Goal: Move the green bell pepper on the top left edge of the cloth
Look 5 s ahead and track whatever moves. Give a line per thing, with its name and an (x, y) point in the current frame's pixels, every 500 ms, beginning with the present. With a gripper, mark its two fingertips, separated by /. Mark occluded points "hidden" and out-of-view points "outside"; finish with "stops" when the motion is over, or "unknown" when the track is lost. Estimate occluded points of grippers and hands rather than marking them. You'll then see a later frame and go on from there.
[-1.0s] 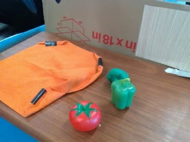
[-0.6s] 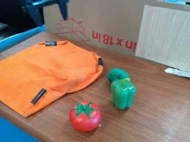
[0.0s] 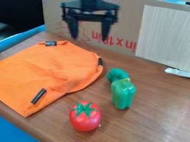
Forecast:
green bell pepper: (123, 94) (123, 94) (123, 94) (123, 94) (123, 94) (123, 94) (124, 86) (113, 61) (90, 36) (69, 28) (54, 25)
black robot gripper: (75, 39)/(104, 41) (97, 49)/(129, 50) (102, 76)/(134, 78) (105, 80)/(135, 82) (107, 82)/(137, 83) (113, 83)/(129, 84) (113, 73)/(120, 73) (101, 48)/(107, 47) (77, 27)/(83, 25) (56, 22)/(61, 20) (42, 20)/(46, 18)

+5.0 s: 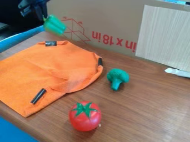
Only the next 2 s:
green bell pepper: (54, 25) (55, 36) (56, 42) (46, 41) (43, 41)
black robot gripper: (42, 20)/(46, 18) (43, 33)/(47, 30) (44, 39)/(48, 36) (34, 33)/(42, 27) (30, 29)/(42, 21)

